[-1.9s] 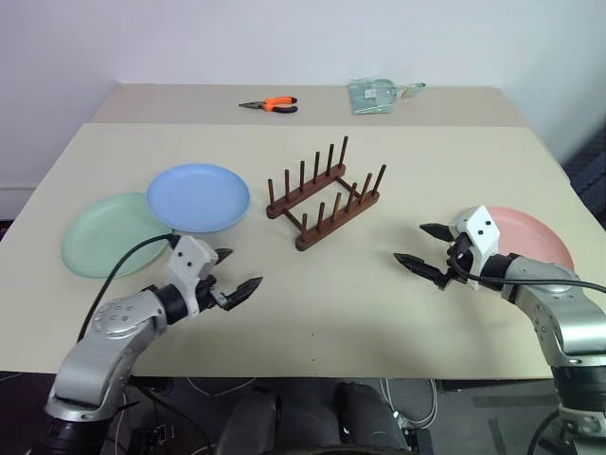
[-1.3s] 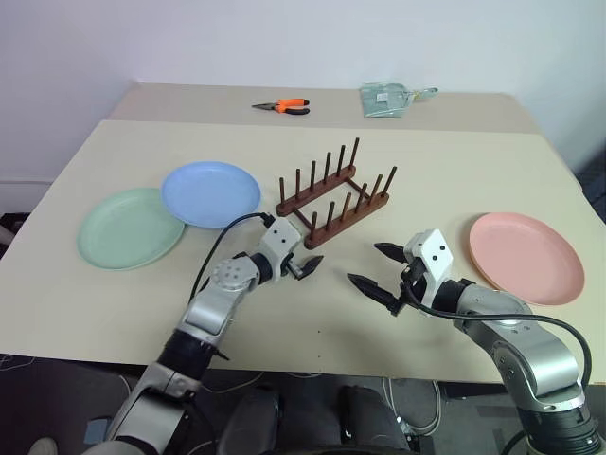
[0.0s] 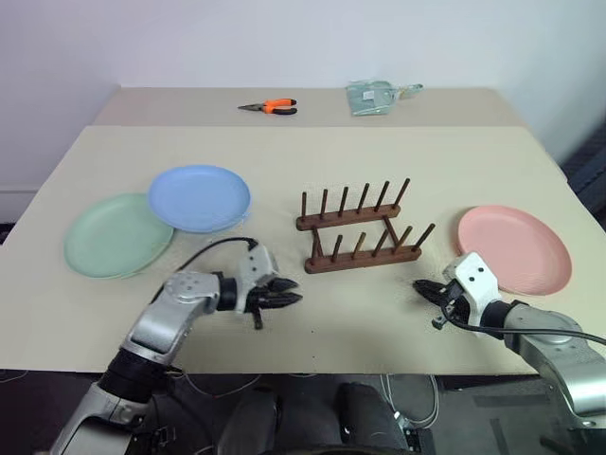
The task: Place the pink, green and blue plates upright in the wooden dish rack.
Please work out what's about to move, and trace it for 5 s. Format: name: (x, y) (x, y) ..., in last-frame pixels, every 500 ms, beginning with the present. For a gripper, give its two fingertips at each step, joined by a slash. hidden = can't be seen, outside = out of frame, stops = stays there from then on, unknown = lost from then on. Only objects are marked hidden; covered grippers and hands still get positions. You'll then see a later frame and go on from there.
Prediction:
wooden dish rack: (360, 232) (358, 214) (358, 202) stops
pink plate: (513, 249) (513, 249) (514, 248) (517, 244) (520, 253) (523, 242) (497, 195) (421, 121) (420, 140) (418, 160) (417, 172)
left gripper: (298, 284)/(303, 297) (313, 255)/(322, 262) (307, 240)/(317, 247) (319, 249)/(329, 261) (321, 260)/(329, 274) (326, 274)/(331, 290) (323, 269)/(329, 285) (321, 267)/(327, 282) (228, 243)/(247, 249) (114, 214)/(148, 209) (67, 235)/(98, 230)
right gripper: (417, 281)/(413, 284) (409, 248)/(404, 252) (427, 245)/(423, 250) (479, 247)/(471, 257) (482, 243)/(463, 253) (476, 249)/(464, 260) (465, 200)/(463, 205) (429, 111)/(426, 114) (410, 115)/(399, 137) (383, 126)/(363, 171) (327, 172)/(311, 231)

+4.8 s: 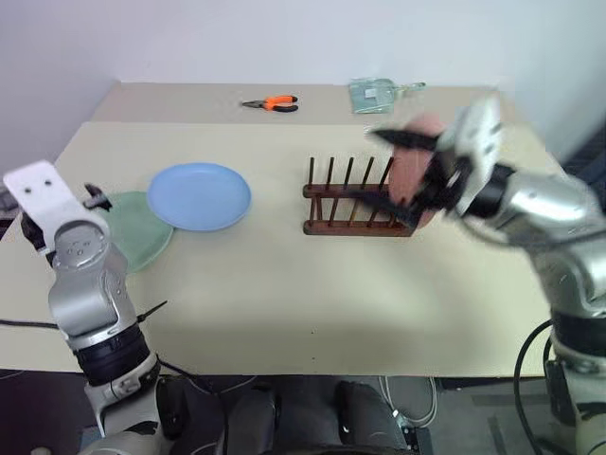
pink plate: (417, 172) (417, 172) (417, 172) (407, 167) stops
green plate: (118, 235) (116, 233) (62, 198) (238, 115) (288, 94) (332, 91) (359, 137) (357, 162) (357, 167) stops
blue plate: (199, 198) (199, 195) (210, 198) (201, 200) (199, 200) (199, 200) (199, 200) (199, 200) (202, 198) (213, 186) (238, 142)
left gripper: (45, 197)/(89, 185) (104, 259)/(113, 264) (49, 238)/(57, 240) (179, 131)/(185, 124) (170, 113)/(194, 89) (182, 167)/(219, 165) (242, 200)/(276, 214) (229, 195)/(268, 204) (202, 202)/(223, 211) (183, 204)/(189, 208) (192, 160)/(198, 159)
right gripper: (367, 132)/(341, 191) (308, 191)/(291, 246) (312, 188)/(294, 238) (278, 136)/(267, 191) (275, 139)/(275, 158) (323, 103)/(320, 106) (353, 123)/(349, 124) (372, 80)/(341, 96) (343, 100)/(307, 139) (311, 132)/(282, 183) (283, 145)/(271, 177)

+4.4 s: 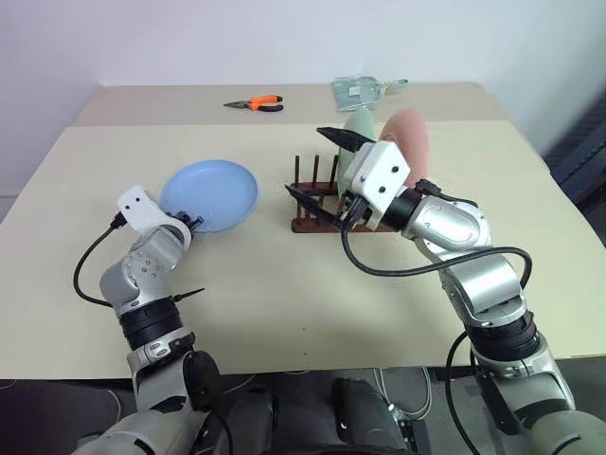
pink plate: (402, 166) (402, 166) (402, 166) (402, 166) (401, 166) (398, 166) (398, 172) (400, 182) stops
green plate: (357, 167) (357, 167) (357, 167) (357, 167) (356, 166) (355, 164) (363, 171) (372, 179) stops
blue plate: (208, 195) (233, 151) (257, 107) (283, 109) (307, 123) (315, 129) (311, 129) (312, 131) (315, 125) (317, 125) (318, 134)
left gripper: (182, 212)/(187, 218) (190, 168)/(197, 169) (198, 124)/(206, 120) (182, 149)/(202, 142) (182, 195)/(214, 196) (206, 197)/(236, 202) (213, 198)/(242, 204) (223, 202)/(251, 210) (241, 207)/(266, 216) (244, 207)/(268, 217) (234, 203)/(259, 214)
right gripper: (316, 129)/(284, 185) (288, 142)/(273, 178) (260, 156)/(263, 171) (273, 138)/(274, 147) (298, 114)/(293, 117) (306, 112)/(301, 114) (303, 108)/(298, 110) (305, 103)/(300, 105) (313, 85)/(308, 88) (320, 77)/(315, 80) (324, 82)/(319, 85)

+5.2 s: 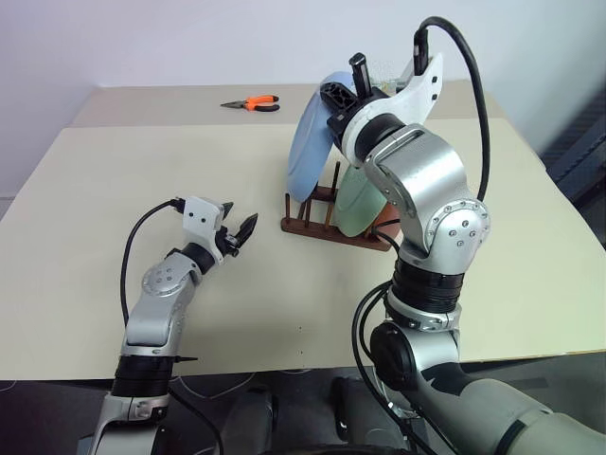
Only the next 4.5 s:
pink plate: (400, 184) (400, 184) (400, 184) (403, 186) (410, 187) (413, 186) (422, 188) (405, 188) stops
green plate: (371, 181) (371, 181) (371, 181) (373, 182) (381, 182) (383, 182) (366, 178) (357, 178) stops
blue plate: (318, 136) (325, 134) (327, 159) (307, 170) (313, 169) (316, 168) (316, 168) (312, 168) stops
left gripper: (233, 202)/(258, 213) (233, 202)/(258, 213) (234, 200)/(259, 211) (232, 202)/(257, 213) (261, 221)/(279, 244) (305, 247)/(318, 276) (300, 249)/(314, 278) (302, 250)/(316, 278) (246, 237)/(263, 258) (197, 233)/(218, 249)
right gripper: (325, 83)/(320, 87) (333, 80)/(329, 83) (334, 111)/(329, 115) (319, 39)/(302, 40) (401, 170)/(395, 177) (399, 223)/(394, 227) (372, 197)/(368, 202) (414, 216)/(409, 222) (442, 248)/(438, 253) (459, 235)/(456, 240)

